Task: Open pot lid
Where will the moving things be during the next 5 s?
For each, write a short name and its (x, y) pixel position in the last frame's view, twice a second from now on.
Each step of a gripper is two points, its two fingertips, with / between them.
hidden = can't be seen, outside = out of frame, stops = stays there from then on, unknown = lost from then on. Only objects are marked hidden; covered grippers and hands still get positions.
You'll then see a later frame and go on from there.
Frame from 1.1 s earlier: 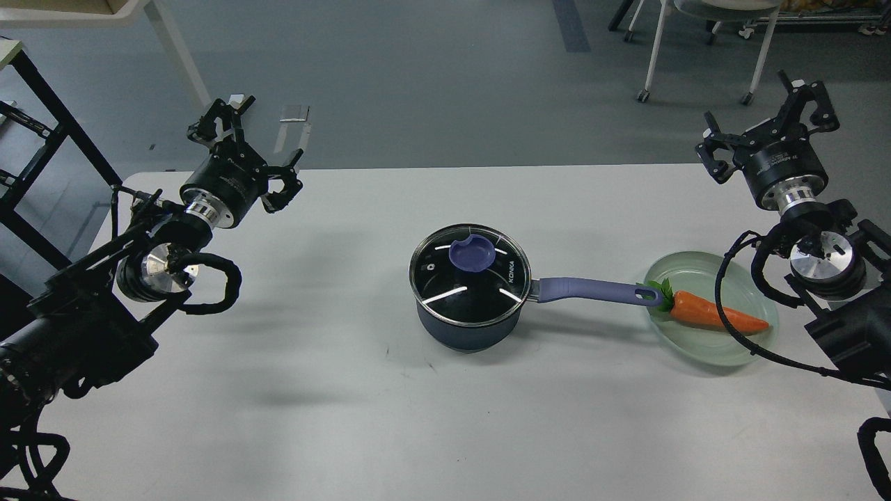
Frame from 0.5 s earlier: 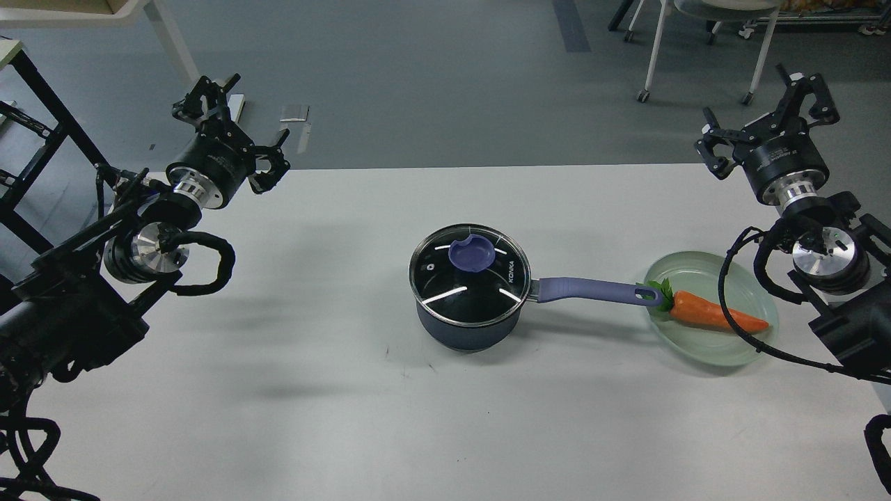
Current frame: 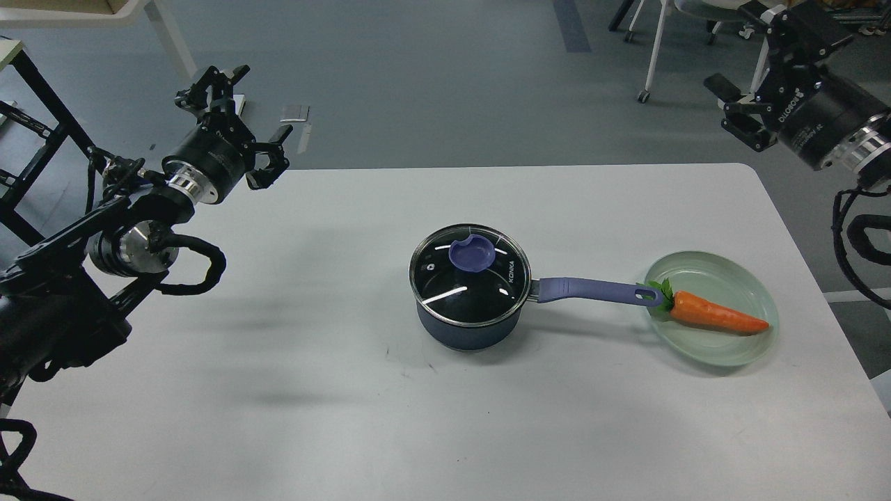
glass lid with purple knob: (471, 273) (471, 273) (471, 273) (471, 273) (476, 267) (486, 258) (484, 261) (480, 266) (473, 274) stops
blue saucepan with purple handle: (487, 289) (487, 289) (487, 289) (487, 289) (492, 284) (501, 276) (500, 279) (496, 284) (489, 293) stops
robot's left gripper: (244, 70)/(284, 123) (272, 68)/(302, 125) (302, 70)/(320, 127) (304, 71)/(321, 127) (303, 70)/(321, 127) (302, 68)/(319, 125) (333, 75)/(337, 128) (479, 193)/(439, 173) (469, 259)/(436, 214) (489, 265)/(457, 219) (476, 274)/(446, 230)
robot's right gripper: (759, 5)/(721, 73) (600, 158)/(633, 156) (587, 294)/(613, 245) (595, 309)/(617, 266) (596, 310)/(608, 286) (606, 311)/(612, 299) (606, 311)/(611, 300) (600, 310)/(604, 300) (593, 318)/(597, 307) (598, 326)/(602, 315) (601, 324)/(605, 313)

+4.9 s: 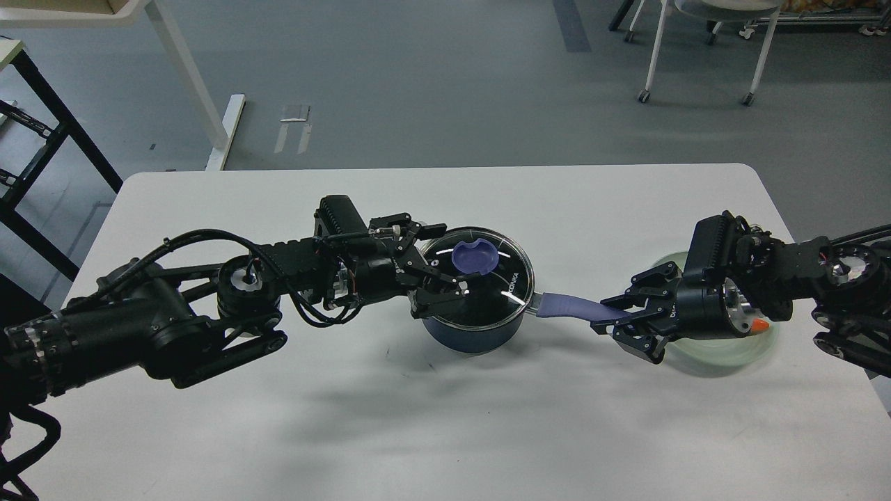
glass lid with purple knob: (475, 278) (475, 278) (474, 271) (472, 261) (451, 241) (326, 264) (245, 320) (243, 328) stops
robot's left gripper: (478, 275)/(447, 230) (489, 275)/(459, 233) (483, 269)/(464, 242) (487, 265)/(468, 239) (460, 228)/(440, 205) (308, 254)/(288, 233) (245, 309)/(224, 290) (248, 323)/(215, 295) (244, 242)/(200, 223) (228, 54)/(206, 90) (236, 8)/(239, 62)
robot's right gripper: (601, 324)/(605, 314) (600, 324)/(605, 313) (598, 325)/(603, 314) (599, 326)/(603, 315) (601, 328)/(605, 317) (607, 327)/(611, 316) (607, 327)/(612, 316) (607, 325)/(612, 313) (605, 335)/(623, 290) (599, 229)/(632, 194) outside

